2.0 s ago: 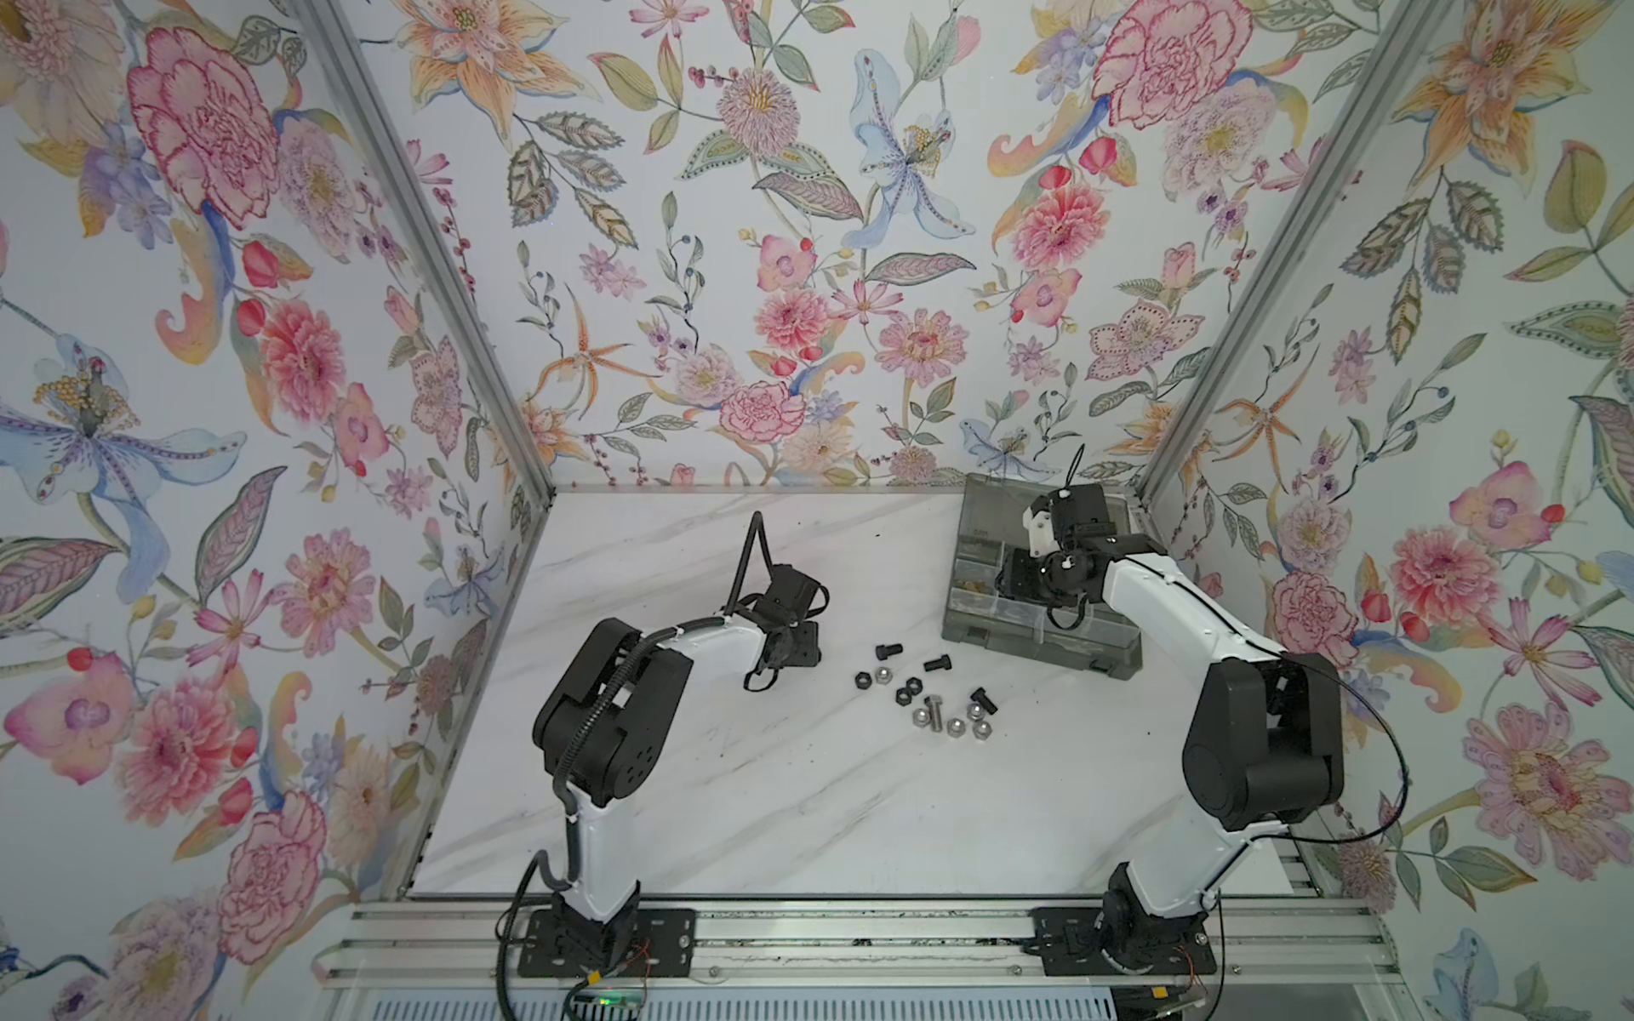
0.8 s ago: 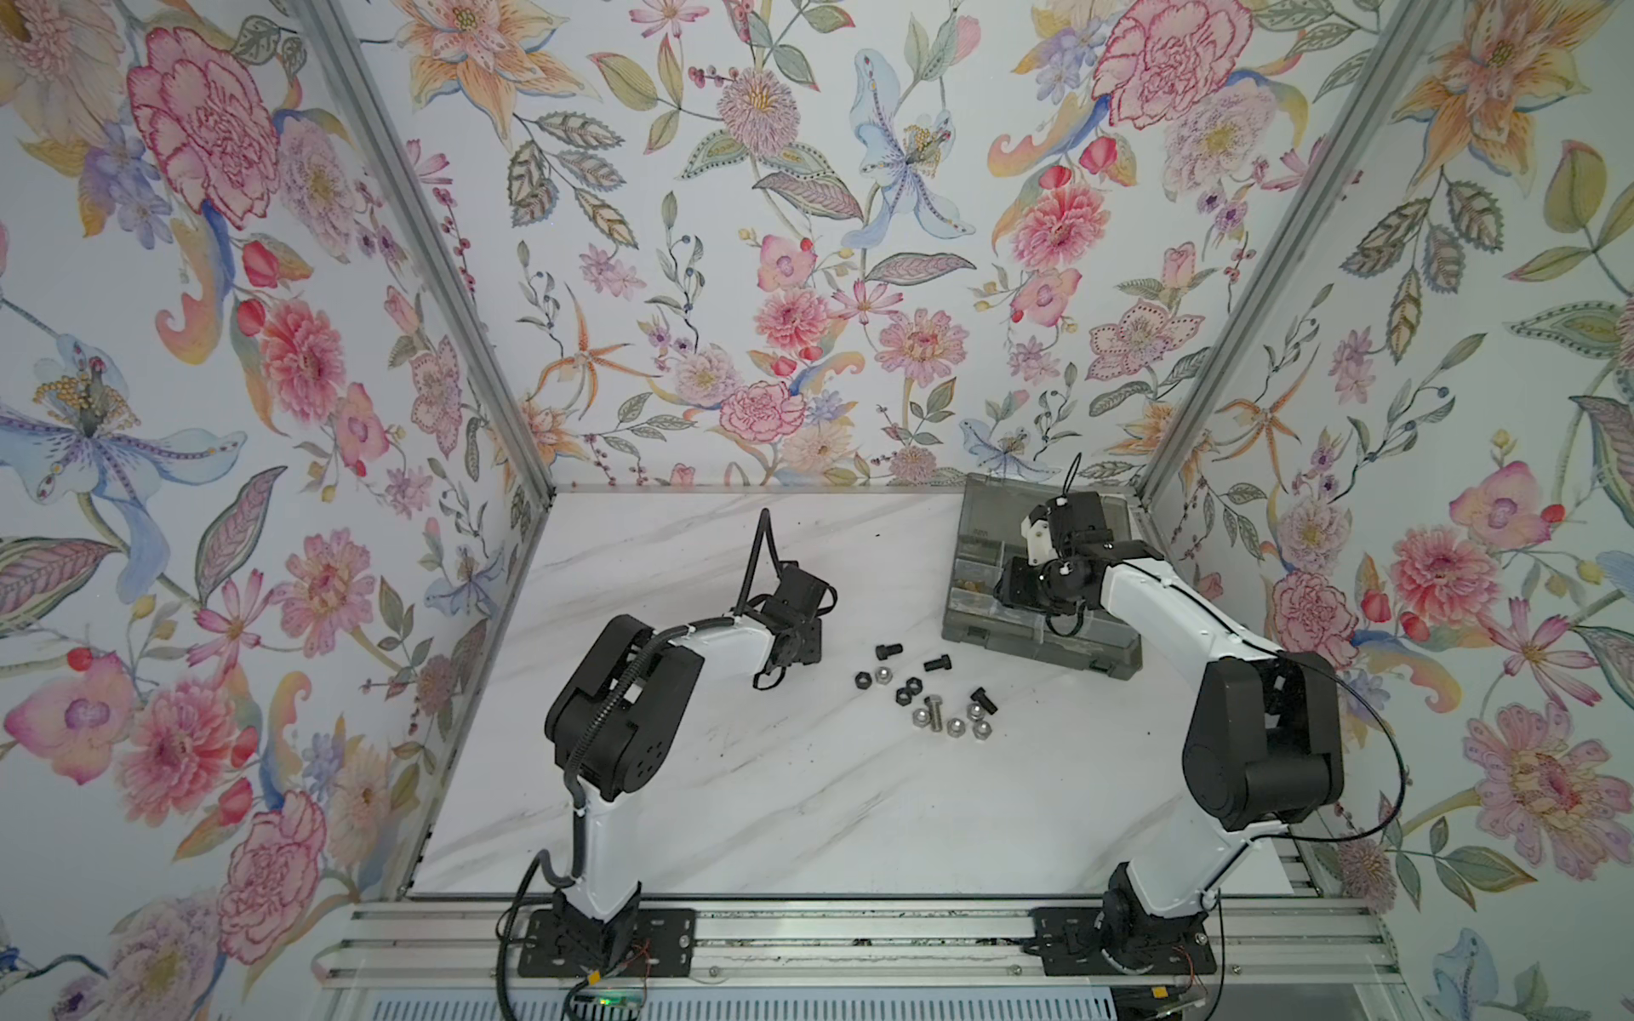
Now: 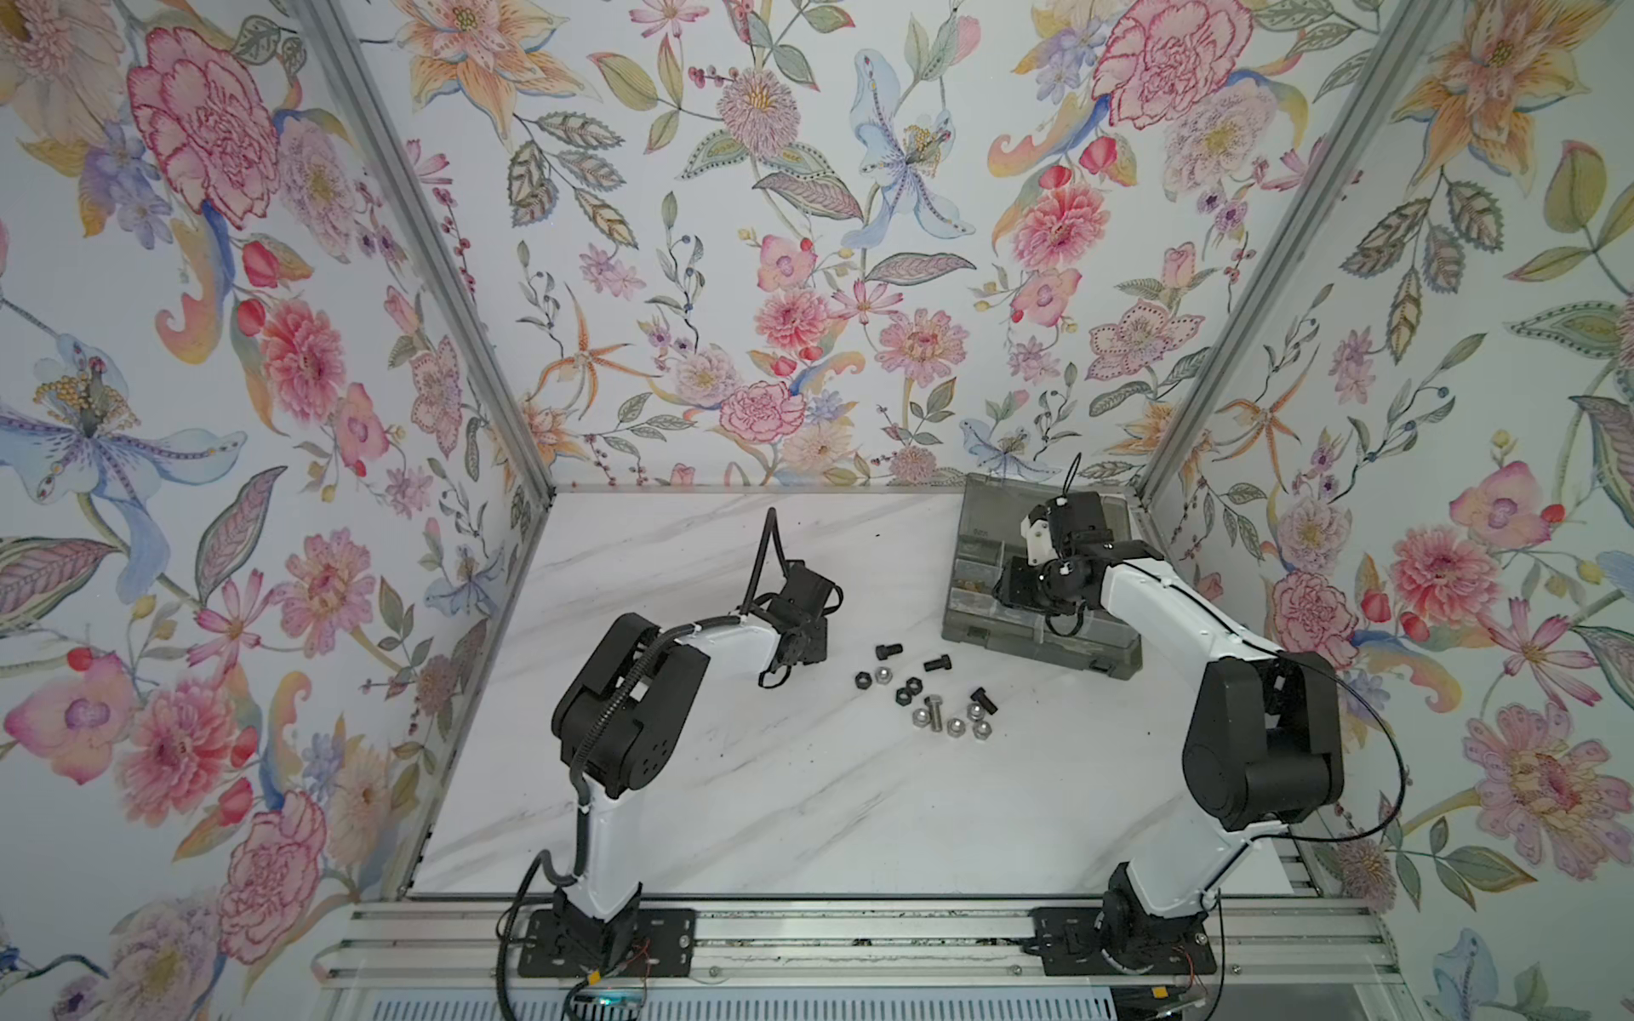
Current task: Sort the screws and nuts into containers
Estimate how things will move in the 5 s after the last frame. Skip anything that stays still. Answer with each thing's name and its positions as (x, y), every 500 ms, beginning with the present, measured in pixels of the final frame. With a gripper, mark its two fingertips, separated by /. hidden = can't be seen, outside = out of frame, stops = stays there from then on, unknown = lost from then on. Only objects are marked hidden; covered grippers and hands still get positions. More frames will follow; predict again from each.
robot's left gripper: (800, 639)/(803, 639) (811, 617)/(815, 618) (941, 517)/(944, 518) (1027, 531)/(1029, 532) (1029, 557)/(1031, 558) (1030, 551)/(1033, 552) (1030, 560)/(1033, 562) (1027, 559)/(1036, 564) (1002, 561)/(1022, 571) (816, 515)/(856, 515) (721, 598)/(776, 585)
robot's right gripper: (993, 593)/(1015, 597) (1003, 585)/(1025, 591) (1059, 600)/(1081, 611) (1073, 613)/(1095, 627) (1076, 613)/(1098, 627) (1074, 616)/(1096, 629) (1074, 616)/(1096, 629) (1074, 616)/(1096, 630) (1064, 613)/(1088, 628) (957, 579)/(986, 584) (827, 599)/(857, 605)

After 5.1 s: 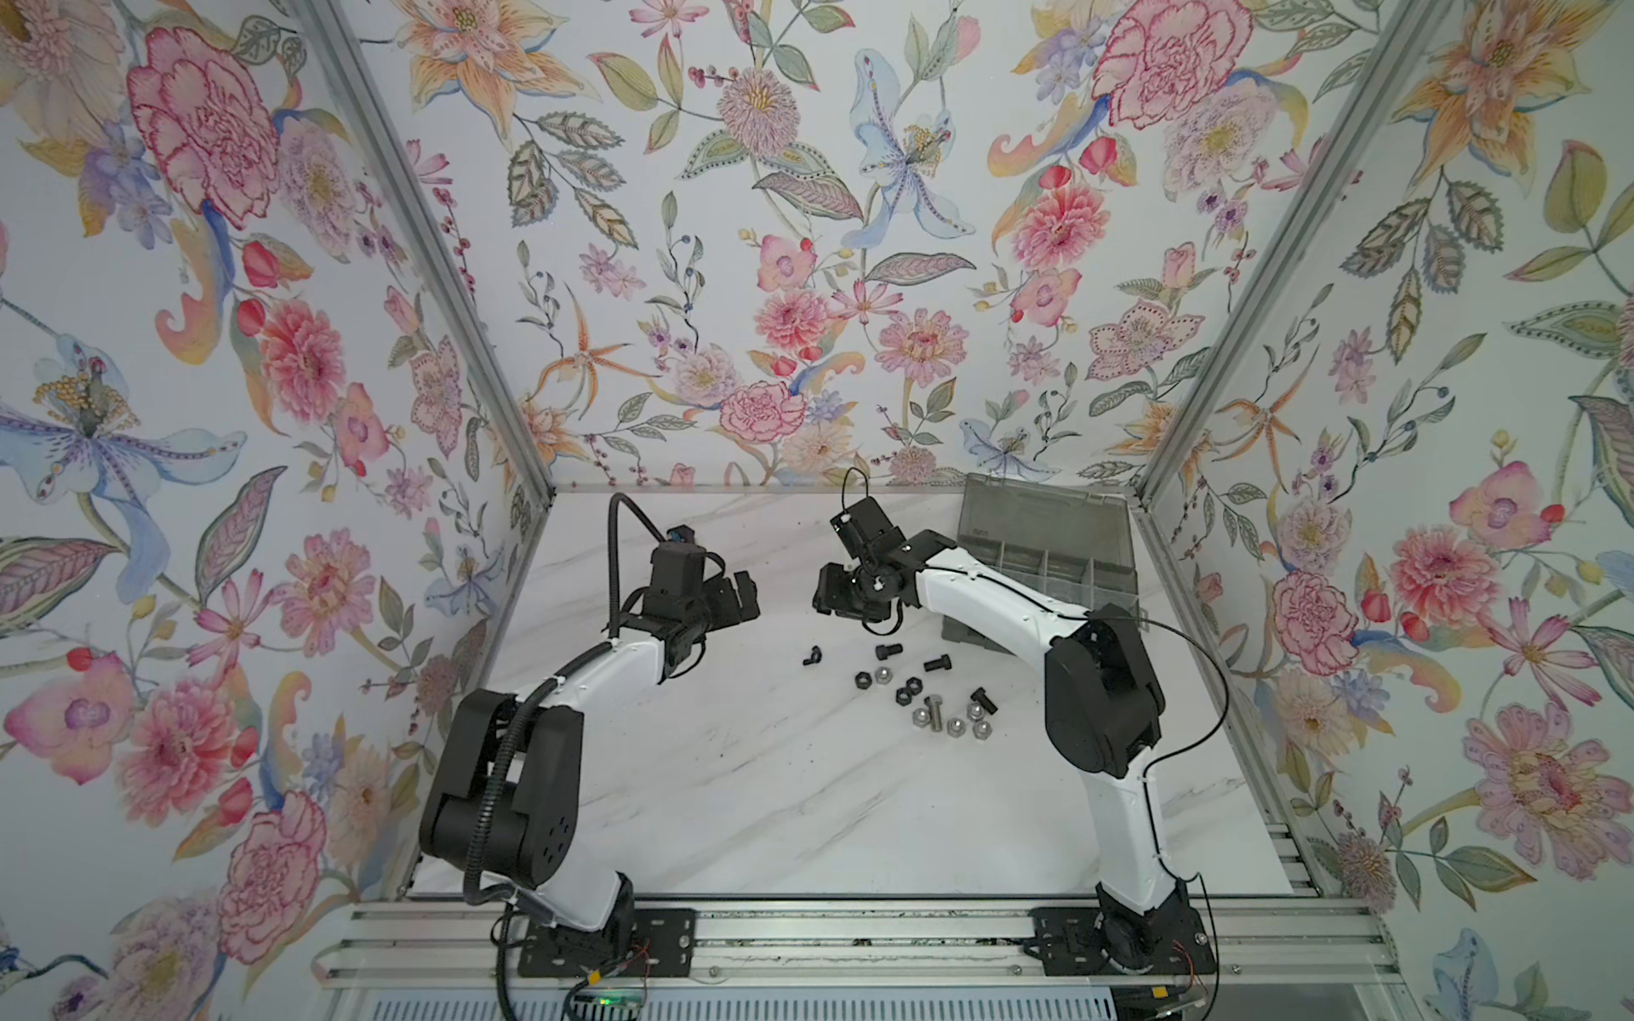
black wing nut: (812, 656) (812, 656) (812, 656) (812, 656) (816, 658) (821, 659) (824, 656) (850, 653) hidden hidden hidden
robot's left gripper: (699, 604)/(755, 588) (679, 622)/(737, 607) (679, 626)/(737, 612) (680, 623)/(737, 608) (680, 623)/(737, 608) (680, 622)/(738, 608) (682, 623)/(739, 608) (691, 625)/(748, 612) (710, 609)/(767, 598) (744, 595)/(801, 590) (757, 592)/(814, 588)
robot's right gripper: (813, 603)/(842, 609) (796, 647)/(824, 651) (803, 648)/(830, 652) (809, 656)/(830, 658) (819, 658)/(831, 659) (823, 657)/(831, 657) (827, 653)/(833, 652) (857, 648)/(860, 647) (968, 585)/(970, 585) (1037, 587)/(1039, 588) (1035, 581)/(1037, 581)

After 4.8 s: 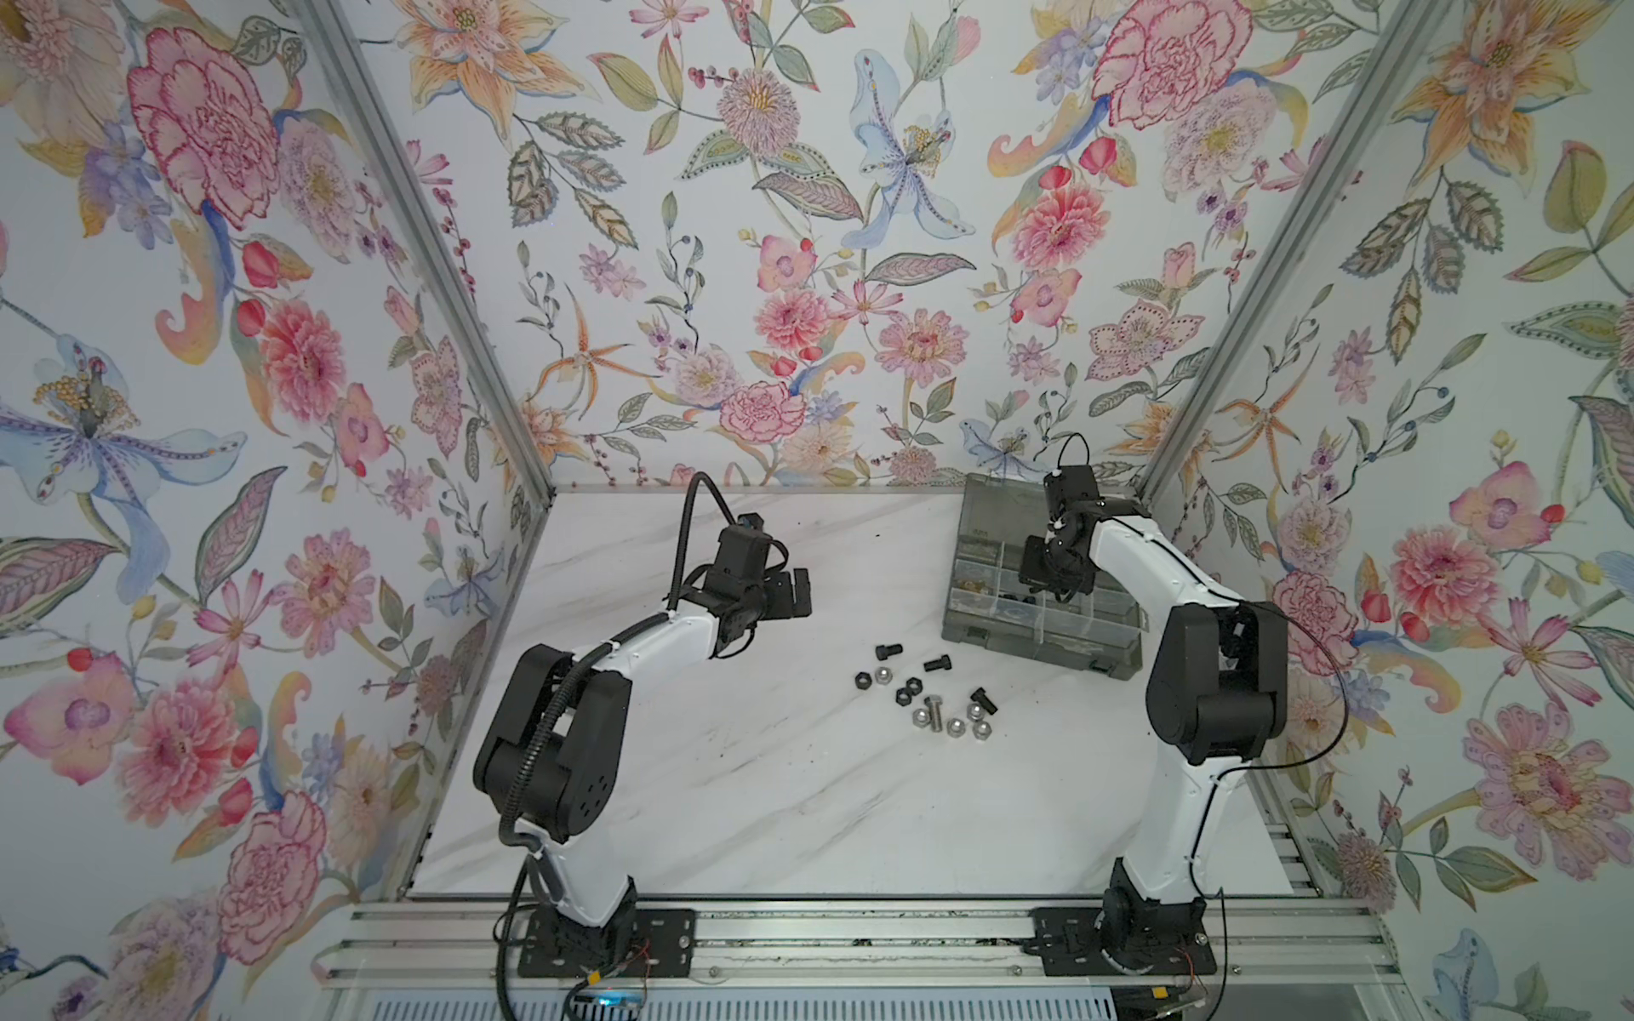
robot's right gripper: (1038, 582)/(1041, 583) (1028, 584)/(1040, 587) (1015, 564)/(1042, 571) (941, 645)/(972, 647) (956, 697)/(989, 704) (935, 666)/(967, 673) (908, 659)/(938, 664) (896, 669)/(922, 671) (898, 676)/(922, 677) stops

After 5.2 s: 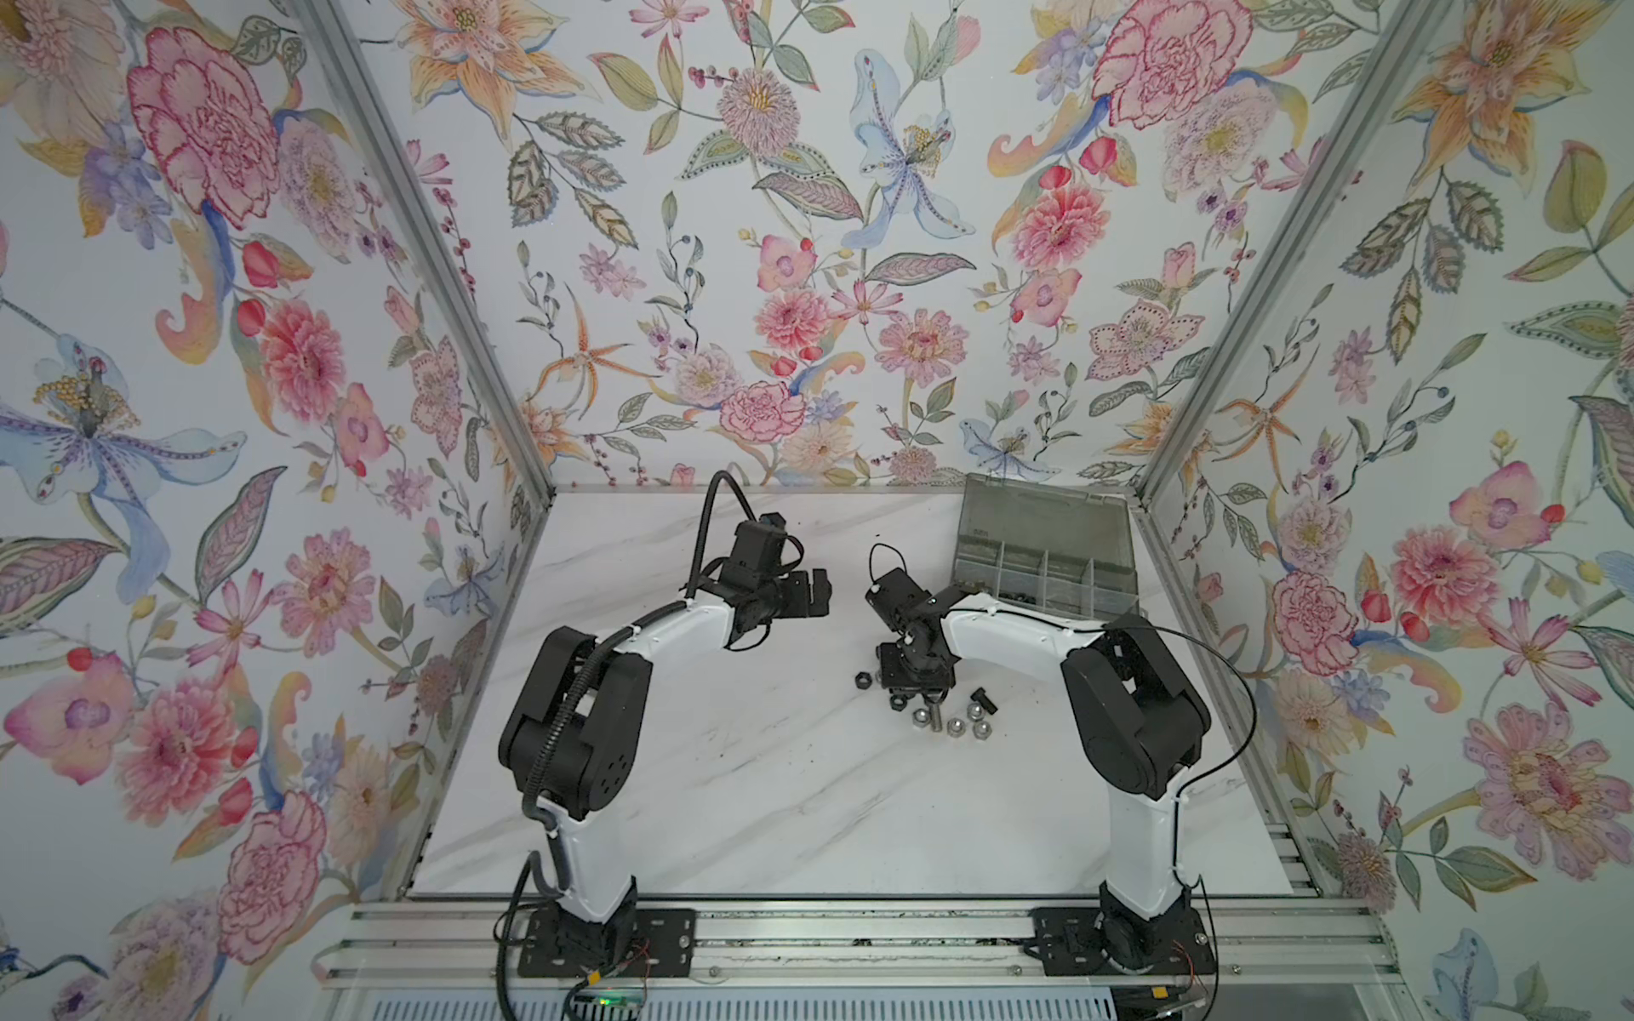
robot's right gripper: (895, 688)/(914, 688) (903, 687)/(915, 686) (978, 600)/(990, 603) (1061, 578)/(1073, 583) (1068, 595)/(1080, 600) (1061, 583)/(1086, 592) (937, 592)/(966, 596) (887, 669)/(916, 669) (873, 699)/(901, 697) (881, 708)/(908, 704) (892, 707)/(900, 705)

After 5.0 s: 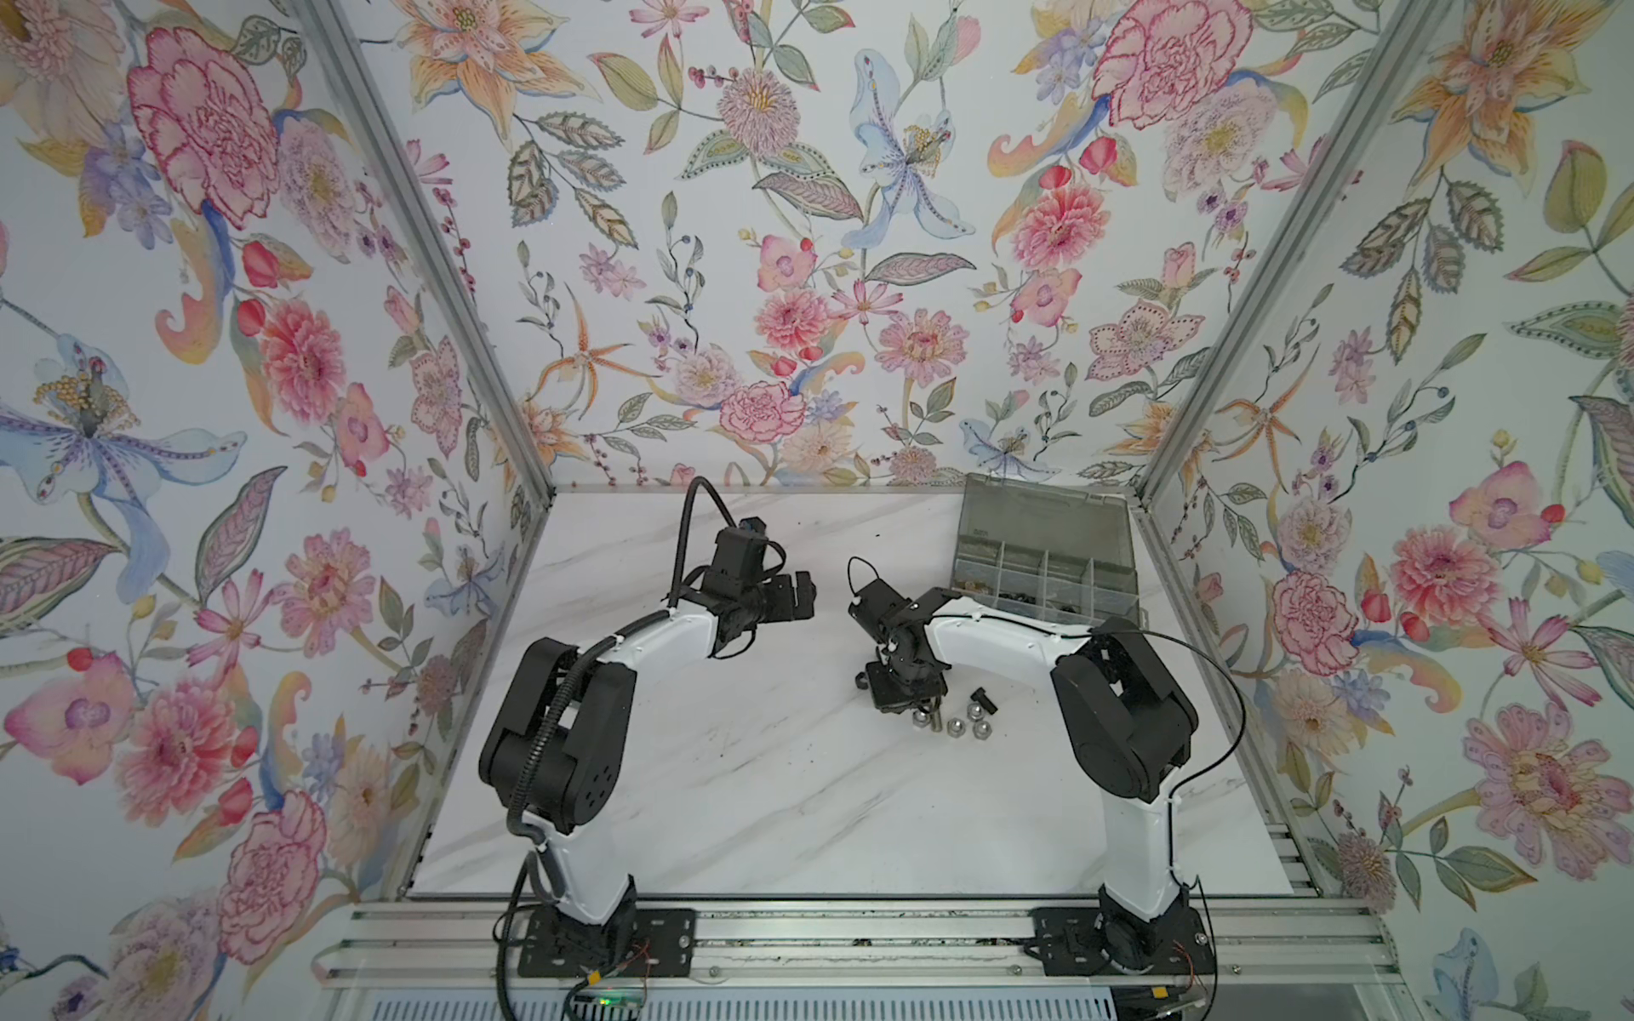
black hex nut: (896, 702) hidden hidden hidden hidden (1054, 602) (1054, 602) hidden (1054, 602) stops
robot's right gripper: (892, 707)/(900, 705) (925, 645)/(936, 646) (1057, 598)/(1068, 602) (1077, 587)/(1088, 592) (1069, 587)/(1079, 592) (1063, 581)/(1083, 590) (961, 575)/(988, 579) (856, 657)/(882, 655) (841, 671)/(867, 669) stops

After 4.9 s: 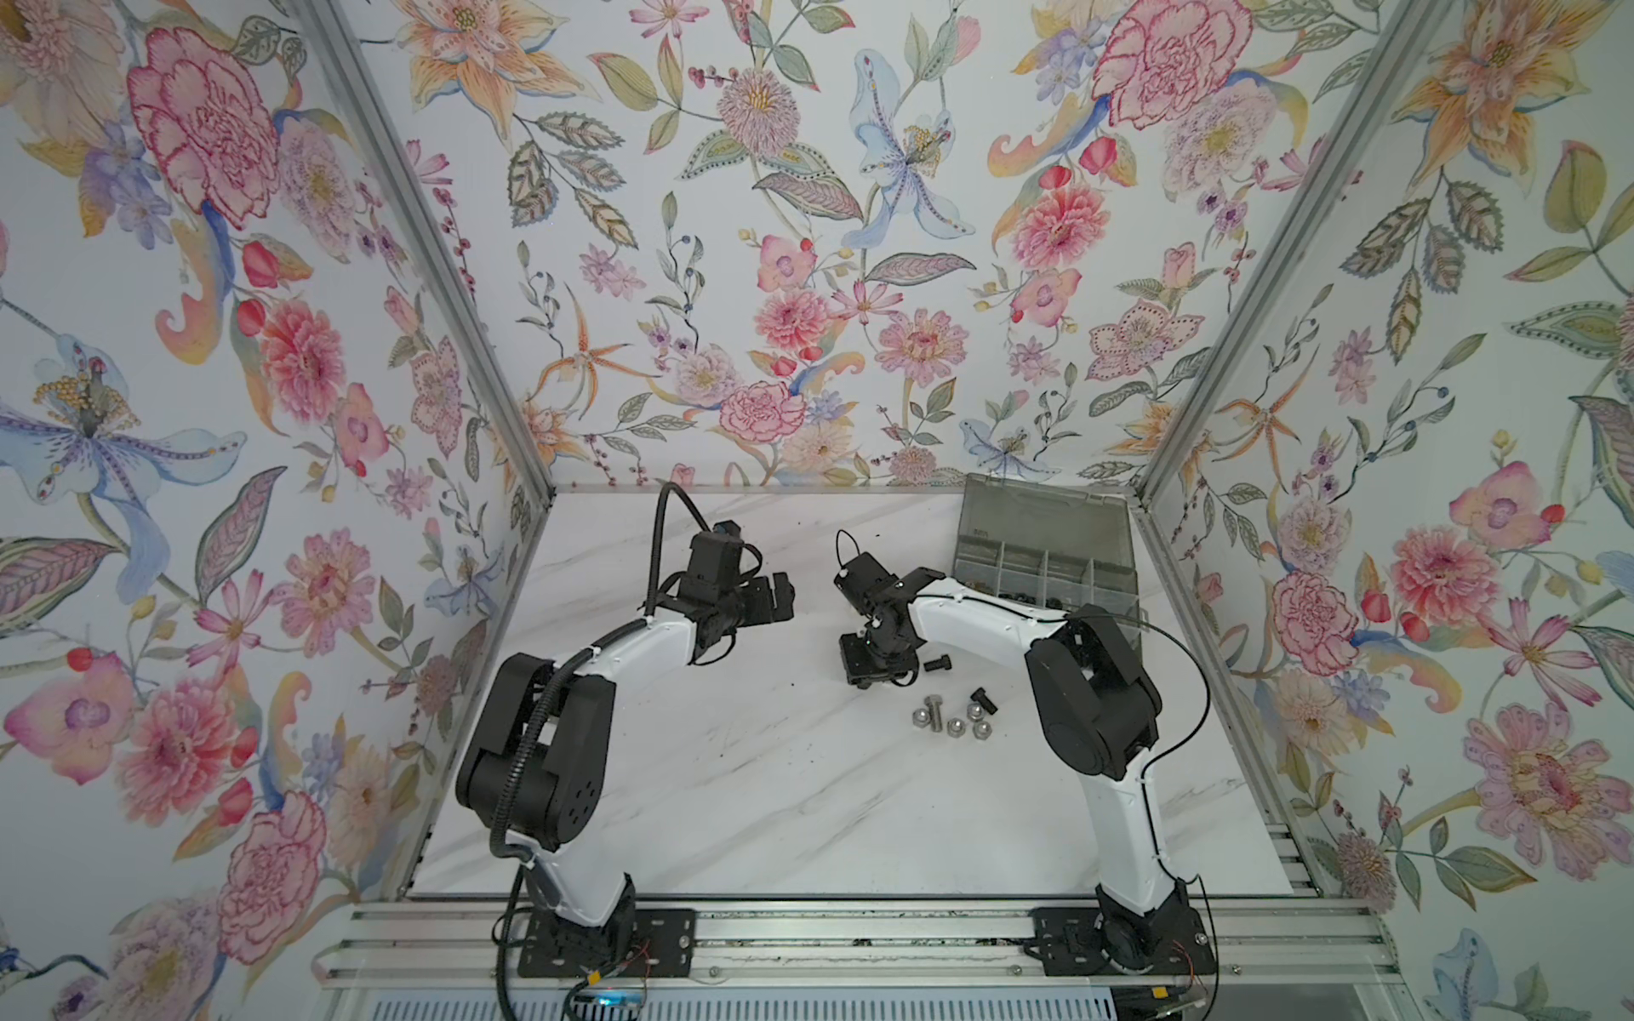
black hex nut: (863, 679) (861, 679) hidden hidden hidden hidden (1085, 605) (1085, 605) hidden (1085, 605) (1085, 605)
robot's right gripper: (848, 681)/(870, 678) (853, 683)/(866, 681) (885, 649)/(898, 648) (1036, 586)/(1049, 590) (1077, 595)/(1089, 600) (1074, 593)/(1087, 597) (1067, 588)/(1089, 595) (1022, 580)/(1050, 587) (949, 685)/(980, 689) (958, 720)/(988, 725) (971, 726)/(1000, 731)

